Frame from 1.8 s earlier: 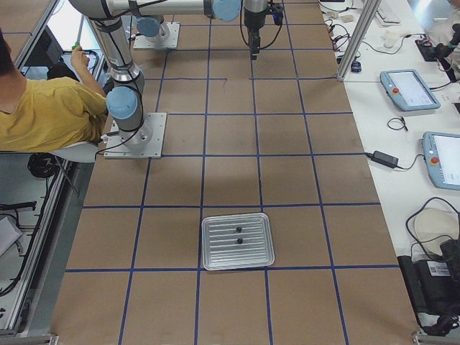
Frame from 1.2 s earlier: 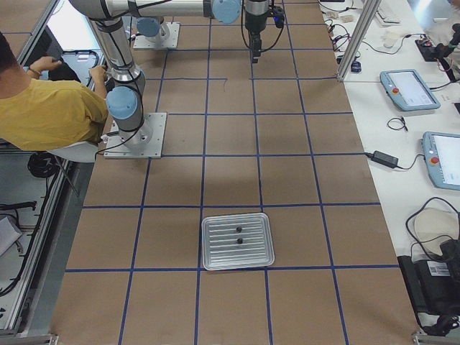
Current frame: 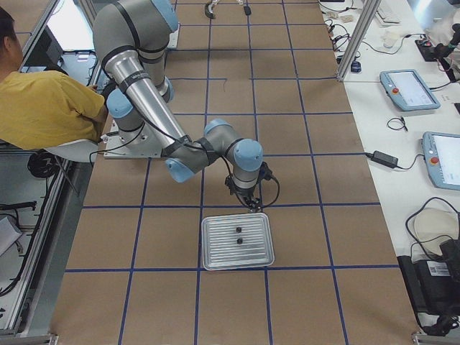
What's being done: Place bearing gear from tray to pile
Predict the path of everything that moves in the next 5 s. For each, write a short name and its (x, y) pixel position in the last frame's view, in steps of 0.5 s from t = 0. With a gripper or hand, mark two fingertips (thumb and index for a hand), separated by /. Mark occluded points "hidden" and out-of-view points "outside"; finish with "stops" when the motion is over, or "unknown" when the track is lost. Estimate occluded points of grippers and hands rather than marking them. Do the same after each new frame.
small black bearing gear: (239, 229) (239, 229) (239, 229) hidden hidden hidden hidden (270, 134) (262, 115) (251, 92) (241, 70)
hand on the right: (91, 88)/(96, 86) (78, 75)/(85, 70) (69, 67)/(75, 61) (66, 69)/(67, 64) (62, 71)/(59, 66) (53, 61)/(49, 56) (42, 50)/(38, 43) (32, 39)/(28, 31) stops
robot's right gripper: (234, 193)/(250, 209) (231, 215)/(249, 229) (232, 220)/(248, 234) (231, 223)/(245, 235) (232, 227)/(241, 234) (232, 229)/(237, 233) (242, 206)/(246, 211) (266, 142)/(269, 146) (259, 81)/(260, 85) (242, 62)/(242, 66) (245, 62)/(246, 72)

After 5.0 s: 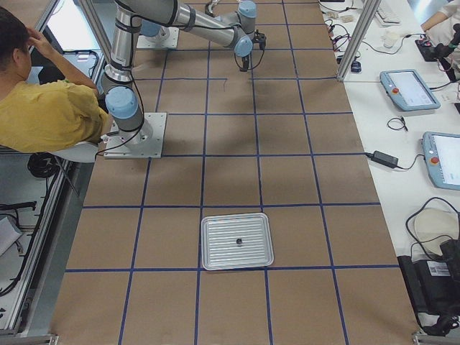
small black bearing gear: (241, 70) (241, 70) (241, 70) (241, 70) (241, 70) (241, 70) (241, 70) (243, 68) (249, 51) (257, 29) hidden
hand on the right: (28, 38)/(24, 29) (44, 55)/(39, 49) (60, 73)/(54, 68) (68, 80)/(61, 77) (68, 79)/(61, 77) (68, 79)/(62, 77) (69, 80)/(62, 77) stops
robot's left gripper: outside outside/(248, 2) (253, 25)/(252, 35) (251, 48)/(248, 58) (246, 56)/(243, 66) (243, 60)/(240, 69) (241, 63)/(239, 70) (243, 65)/(242, 68) (250, 53)/(249, 56) (256, 21)/(256, 24) (250, 0)/(250, 3)
robot's right gripper: (244, 62)/(245, 71) (261, 82)/(264, 96) (261, 144)/(265, 164) (243, 207)/(247, 230) (243, 229)/(248, 250) (243, 232)/(248, 252) (241, 234)/(246, 250) (237, 235)/(241, 251) (238, 237)/(241, 250) (239, 238)/(241, 248) (239, 240)/(241, 246)

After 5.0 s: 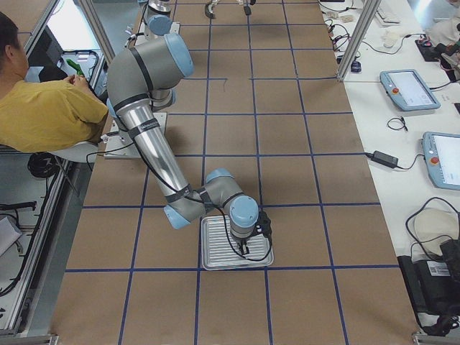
hand on the right: (70, 79)/(65, 79) (73, 73)/(72, 69) (75, 67)/(77, 60) (65, 60)/(65, 53) (60, 59)/(59, 47) (58, 59)/(55, 43) (61, 54)/(55, 47) (65, 50)/(56, 51) (65, 55)/(58, 53) (65, 61)/(61, 56) (68, 61)/(63, 57)
robot's left gripper: (251, 1)/(251, 4) outside (234, 1)/(234, 3) (232, 4)/(232, 6) (232, 2)/(232, 6) outside/(239, 2) outside/(248, 3) (256, 2)/(255, 11) (259, 21)/(257, 31) (255, 42)/(253, 52) (250, 52)/(247, 62)
robot's right gripper: (239, 240)/(241, 246) (248, 218)/(250, 224) (273, 145)/(274, 150) (268, 81)/(268, 85) (246, 60)/(246, 63) (247, 58)/(247, 65) (265, 54)/(266, 67) (261, 46)/(262, 61) (251, 35)/(254, 49) (247, 42)/(251, 56) (249, 47)/(253, 60)

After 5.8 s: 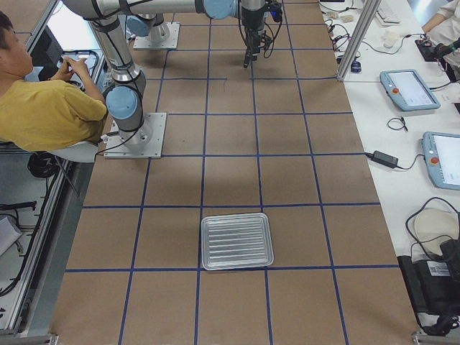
hand on the right: (73, 62)/(65, 58) (73, 63)/(66, 59) (72, 63)/(66, 59) (72, 64)/(66, 60) (71, 63)/(66, 61) (70, 63)/(65, 61) (70, 64)/(66, 61) (70, 64)/(66, 62) (66, 62)/(61, 58) (49, 50)/(44, 43) (33, 39)/(27, 28)
robot's left gripper: (247, 57)/(245, 65) (247, 58)/(245, 65) (246, 60)/(246, 63) (253, 46)/(253, 49) (258, 12)/(257, 14) outside/(243, 0) (235, 2)/(235, 4) (234, 4)/(234, 5) (234, 4)/(234, 6) (234, 2)/(234, 6) outside/(241, 1)

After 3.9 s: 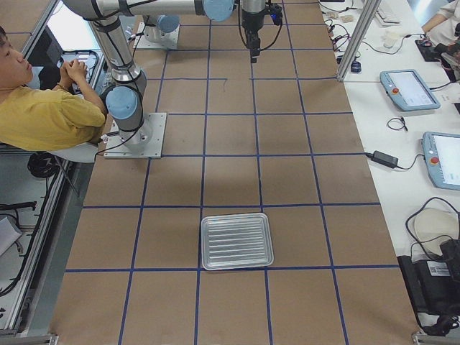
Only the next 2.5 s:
hand on the right: (70, 65)/(66, 62) (54, 54)/(49, 47) (37, 42)/(32, 32) (21, 31)/(14, 18) outside outside
robot's left gripper: (234, 4)/(234, 6) (234, 3)/(234, 6) outside/(237, 3) outside outside outside

